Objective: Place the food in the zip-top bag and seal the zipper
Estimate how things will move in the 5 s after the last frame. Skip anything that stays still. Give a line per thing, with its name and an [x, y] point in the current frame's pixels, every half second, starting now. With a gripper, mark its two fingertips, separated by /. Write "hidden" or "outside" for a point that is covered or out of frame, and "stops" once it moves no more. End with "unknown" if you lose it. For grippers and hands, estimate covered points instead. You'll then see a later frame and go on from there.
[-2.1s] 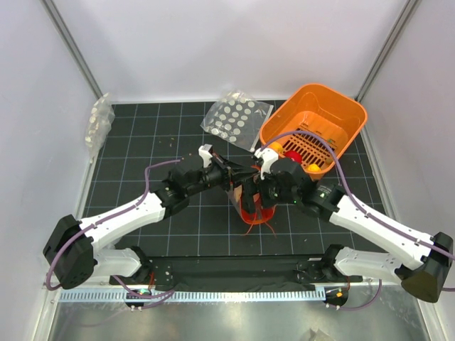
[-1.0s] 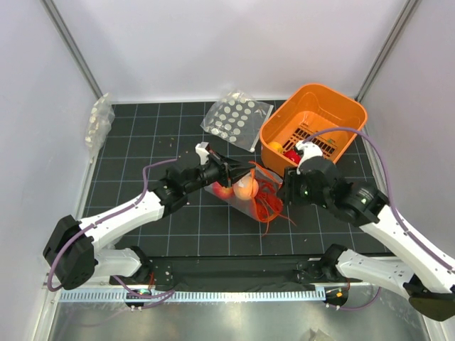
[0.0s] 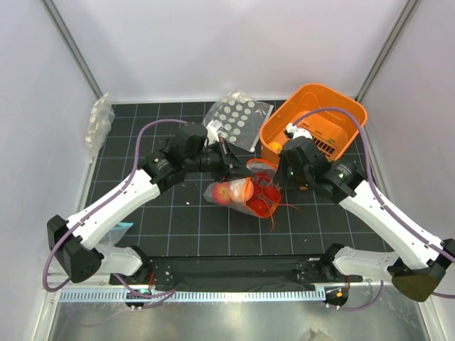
clear zip-top bag with orange zipper: [245, 190] [248, 201] [256, 203] [254, 204] [254, 207] [253, 207] [248, 205] [246, 202] [246, 200] [241, 201] [231, 219]
red toy lobster: [262, 194] [259, 205] [266, 206] [264, 207] [264, 209] [261, 210] [253, 208] [249, 207] [250, 206] [243, 207] [232, 226]
orange peach: [242, 190] [238, 212] [247, 215] [244, 217] [243, 215] [241, 215] [238, 215] [238, 214] [239, 211] [233, 217] [225, 232]
red apple: [223, 193] [230, 206] [237, 212] [236, 213] [234, 209] [233, 208] [234, 209] [235, 208] [236, 206] [236, 213] [235, 233]
robot's left gripper: [252, 174]/[252, 174] [250, 209]/[250, 209] [258, 206]/[259, 205] [256, 207]/[256, 207] [246, 185]/[257, 186] [256, 189]/[257, 189] [252, 188]/[266, 189] [252, 187]/[266, 189] [258, 189]/[259, 189] [241, 190]/[241, 190] [233, 213]/[233, 213]
robot's right gripper: [276, 180]/[276, 180] [268, 175]/[269, 175] [266, 178]/[266, 178] [265, 178]/[265, 178] [268, 182]/[269, 182] [266, 181]/[267, 181] [261, 178]/[261, 178] [258, 173]/[259, 173] [259, 171]/[260, 172] [267, 161]/[283, 164] [248, 191]/[258, 171]

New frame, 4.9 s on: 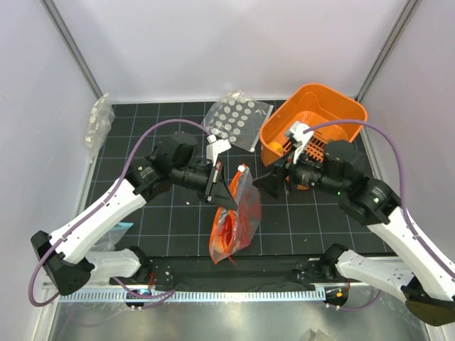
clear zip-top bag with orange zipper: [236, 215] [215, 232] [213, 238] [214, 237] [212, 234] [217, 229] [225, 222] [232, 220] [229, 224] [232, 224] [234, 223]
red toy lobster: [237, 222] [216, 239] [217, 242] [217, 240] [214, 238] [218, 231] [227, 223] [236, 222] [233, 225] [236, 224] [238, 225]
orange peach: [230, 229] [211, 242] [210, 249] [210, 248] [210, 246] [214, 238] [219, 228] [221, 227] [218, 233] stops
red apple: [240, 230] [223, 241] [224, 251] [224, 250] [222, 246] [226, 236] [234, 229] [239, 235] [237, 240] stops
robot's left gripper: [237, 207]/[237, 207] [217, 225]/[217, 225] [212, 234]/[212, 234] [213, 231]/[213, 231] [215, 229]/[215, 229] [216, 217]/[220, 226] [223, 183]/[230, 191] [232, 177]/[238, 183] [237, 180]/[243, 191] [238, 188]/[241, 198] [234, 188]/[238, 200]
robot's right gripper: [253, 181]/[266, 167] [242, 204]/[244, 180] [234, 200]/[230, 179] [226, 204]/[223, 194] [225, 203]/[224, 196] [225, 201]/[225, 201] [228, 197]/[228, 197] [229, 197]/[229, 197] stops

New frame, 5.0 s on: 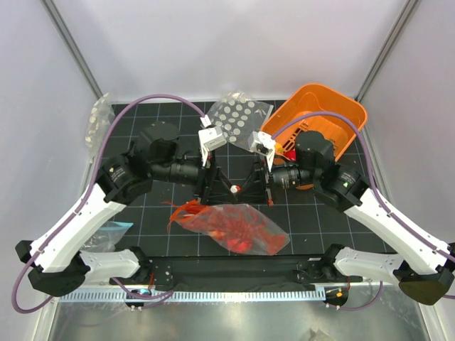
clear zip-top bag with orange zipper: [234, 224] [231, 223] [238, 217] [251, 208] [267, 197] [275, 188] [274, 192] [264, 200] [257, 198] [254, 196] [248, 207]
red toy lobster: [237, 225] [236, 224] [242, 219] [253, 211] [269, 202] [276, 193] [274, 195] [265, 203] [259, 202] [255, 200] [249, 210]
orange peach: [220, 232] [218, 231] [224, 228] [235, 223] [251, 215] [259, 202] [258, 198] [248, 206] [244, 207] [242, 205] [231, 216]
red apple: [240, 242] [238, 238] [243, 233] [251, 226] [267, 217] [275, 207] [274, 208] [264, 217] [261, 212] [257, 207] [244, 220]
robot's left gripper: [234, 188]/[238, 200] [238, 192]/[238, 194] [239, 194]/[240, 195] [231, 202]/[231, 203] [222, 205]/[223, 206] [201, 232]/[202, 233] [202, 194]/[219, 211] [216, 166]/[232, 188] [227, 179]/[234, 193] [229, 191]/[230, 192] [230, 203]/[230, 204]
robot's right gripper: [232, 199]/[232, 199] [232, 201]/[232, 201] [238, 197]/[238, 197] [260, 176]/[260, 175] [275, 171]/[275, 170] [294, 156]/[295, 156] [275, 166]/[276, 166] [266, 174]/[266, 173] [261, 175]/[261, 175] [259, 182]/[267, 166] [245, 193]/[252, 166]

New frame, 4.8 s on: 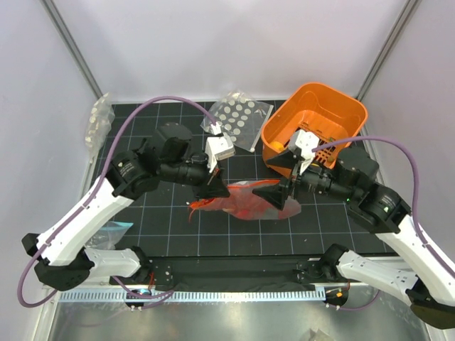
clear zip-top bag with orange zipper: [247, 200] [249, 215] [243, 213] [238, 214] [240, 216] [242, 216] [245, 221] [250, 226] [252, 229] [251, 229] [249, 233]
red toy lobster: [248, 202] [250, 218] [243, 217] [238, 217] [240, 218] [241, 218] [243, 223] [248, 229] [251, 231] [250, 232] [247, 234]
orange peach: [233, 207] [228, 225] [222, 221] [217, 220] [219, 221] [221, 220] [220, 221] [226, 226] [227, 229] [226, 231] [221, 234]
red apple: [246, 210] [241, 232] [232, 227] [225, 227] [226, 227] [227, 225] [227, 228] [233, 233] [233, 236] [232, 237] [226, 242]
robot's left gripper: [230, 193]/[230, 194] [230, 205]/[230, 206] [226, 203]/[227, 204] [223, 205]/[224, 206] [226, 206]/[227, 207] [230, 203]/[230, 204] [227, 197]/[232, 209] [218, 189]/[226, 208] [219, 196]/[227, 214] [225, 214]/[225, 214] [229, 215]/[229, 216]
robot's right gripper: [252, 189]/[264, 161] [241, 200]/[243, 175] [246, 207]/[248, 179] [250, 206]/[252, 181] [244, 209]/[245, 189] [241, 207]/[242, 197] [240, 201]/[240, 201] [244, 210]/[244, 209] [246, 211]/[246, 210] [247, 211]/[247, 211] [243, 218]/[244, 205]

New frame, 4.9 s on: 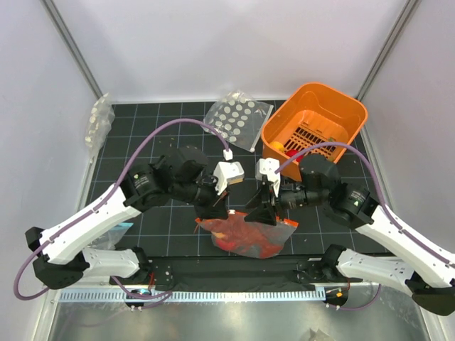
clear zip-top bag with orange zipper: [250, 233] [249, 234] [249, 234] [250, 233] [248, 232] [249, 233] [254, 230] [256, 227] [256, 229] [258, 230] [264, 236]
red toy lobster: [247, 234] [247, 235] [247, 235] [247, 234] [245, 232] [246, 234] [251, 232] [254, 230] [255, 232] [256, 233] [261, 239]
orange peach: [221, 234] [219, 234] [218, 233] [219, 232] [216, 231] [219, 230] [225, 226] [228, 224] [227, 226] [229, 228] [233, 236]
red apple: [226, 242] [225, 242] [223, 242] [224, 240] [221, 239] [222, 238] [230, 232] [235, 230] [233, 233] [235, 235] [239, 244]
robot's left gripper: [228, 215]/[228, 216] [229, 215]/[229, 216] [229, 214]/[230, 216] [229, 210]/[231, 217] [234, 202]/[238, 214] [237, 210]/[237, 211] [235, 209]/[235, 210] [231, 211]/[231, 211] [230, 212]/[230, 212] [230, 212]/[230, 212] [216, 220]/[216, 220]
robot's right gripper: [245, 218]/[245, 206] [239, 212]/[239, 211] [239, 219]/[239, 208] [242, 216]/[242, 216] [240, 215]/[240, 215] [240, 216]/[240, 216] [243, 213]/[243, 213] [245, 214]/[245, 214] [246, 214]/[246, 214] [248, 214]/[248, 213] [256, 216]/[256, 216]

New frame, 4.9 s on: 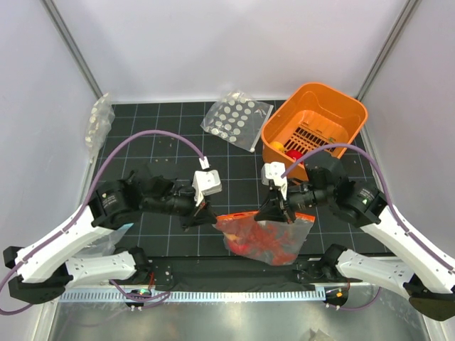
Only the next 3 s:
clear zip-top bag with orange zipper: [264, 237] [262, 234] [259, 232] [240, 228] [236, 215] [239, 201] [241, 195]
red toy lobster: [262, 239] [258, 237] [255, 234] [238, 229] [235, 216] [239, 202] [242, 197]
orange peach: [233, 237] [231, 232] [228, 228] [213, 225] [212, 210] [216, 193] [219, 186]
red apple: [240, 244] [236, 241] [233, 237] [217, 233] [211, 226] [212, 212] [213, 204]
robot's left gripper: [216, 219]/[216, 220] [202, 215]/[209, 235] [198, 206]/[211, 228] [162, 177]/[188, 190] [159, 169]/[187, 180] [155, 169]/[183, 180] [170, 183]/[196, 190]
robot's right gripper: [255, 216]/[255, 215] [256, 217]/[256, 216] [249, 211]/[249, 211] [232, 206]/[232, 206] [214, 193]/[220, 181] [233, 147]/[258, 139] [277, 163]/[305, 165]

